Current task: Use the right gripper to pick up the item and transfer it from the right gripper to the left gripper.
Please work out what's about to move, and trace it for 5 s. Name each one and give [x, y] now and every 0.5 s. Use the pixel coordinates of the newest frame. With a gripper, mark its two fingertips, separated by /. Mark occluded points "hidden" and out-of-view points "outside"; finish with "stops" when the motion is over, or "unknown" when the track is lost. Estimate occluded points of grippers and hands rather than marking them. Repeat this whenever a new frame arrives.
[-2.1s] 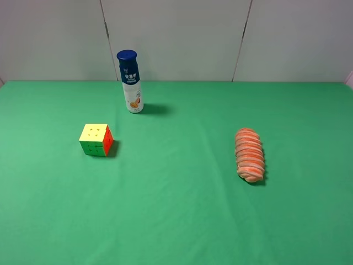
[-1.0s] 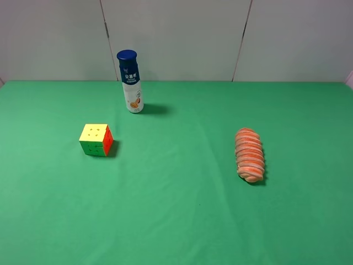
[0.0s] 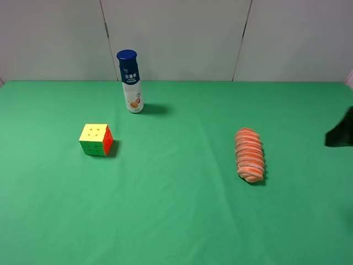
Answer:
orange ridged bread roll: [249, 155] [249, 155] [249, 155] [249, 155] [249, 155] [249, 155] [250, 155] [252, 155] [252, 153] [246, 133] [223, 117]
right gripper: [326, 141]/[352, 146] [273, 147]/[309, 152] [233, 152]/[275, 157] [232, 156]/[273, 161] [232, 162]/[273, 167] [232, 161]/[273, 166] [234, 161]/[270, 165] [244, 162]/[261, 163] [247, 161]/[260, 161] [244, 150]/[255, 143] [226, 144]/[233, 129]

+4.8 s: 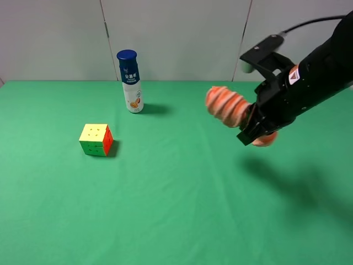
orange ridged bread roll: [240, 115] [197, 119] [190, 114] [192, 117] [192, 116] [187, 105] [182, 109] [178, 113] [172, 118] [167, 123] [163, 124]
left gripper: outside outside outside outside outside [9, 105]/[20, 151] [52, 103]/[55, 153] [94, 101]/[91, 155] [123, 94]/[119, 148] [131, 87]/[133, 136] [143, 92]/[144, 139]
right gripper: [241, 140]/[249, 126] [203, 150]/[209, 132] [196, 145]/[201, 128] [198, 147]/[203, 130] [199, 144]/[204, 128] [195, 125]/[201, 112] [192, 127]/[198, 114] [189, 130]/[194, 116] [186, 134]/[191, 120] [184, 138]/[189, 124] [180, 140]/[185, 126]

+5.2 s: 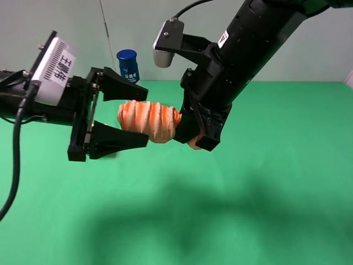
orange ridged bread roll: [162, 124] [162, 124] [162, 124] [162, 122] [163, 120] [165, 118] [166, 117] [167, 116] stops
left gripper: [147, 94]/[148, 140] [153, 91]/[156, 134] [161, 101]/[164, 144] [158, 105]/[165, 136] [156, 107]/[165, 129] [156, 105]/[165, 127] [156, 105]/[165, 126] [156, 104]/[165, 124] [156, 102]/[165, 122] stops
right gripper: [179, 140]/[184, 126] [179, 140]/[184, 126] [179, 140]/[184, 126] [179, 142]/[185, 128] [179, 151]/[187, 123] [180, 146]/[193, 100] [183, 129]/[199, 81] outside outside outside outside

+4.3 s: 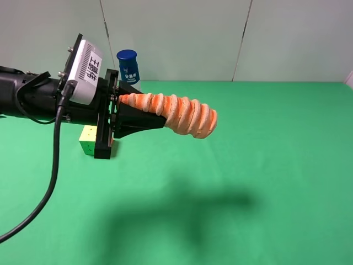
orange ridged bread roll: [168, 114] [168, 114] [168, 114] [168, 114] [168, 114] [168, 114] [168, 113] [164, 110] [126, 85] [85, 84] [55, 87]
left gripper: [156, 102]/[165, 121] [156, 102]/[165, 121] [156, 102]/[165, 121] [156, 102]/[165, 121] [156, 102]/[165, 121] [156, 102]/[165, 121] [156, 101]/[166, 121] [152, 99]/[162, 118] [115, 79]/[128, 93] [75, 82]/[89, 90] [47, 86]/[62, 91]

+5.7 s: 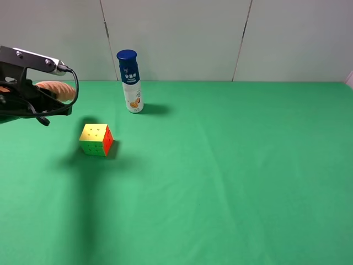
orange ridged bread roll: [52, 93] [60, 104] [68, 114] [72, 124] stops
left gripper: [46, 93]/[60, 97] [54, 103]/[67, 106] [62, 113]/[74, 114] [52, 115]/[83, 117] [37, 89]/[73, 93] [37, 71]/[68, 75] [0, 73]/[4, 77] outside outside outside outside

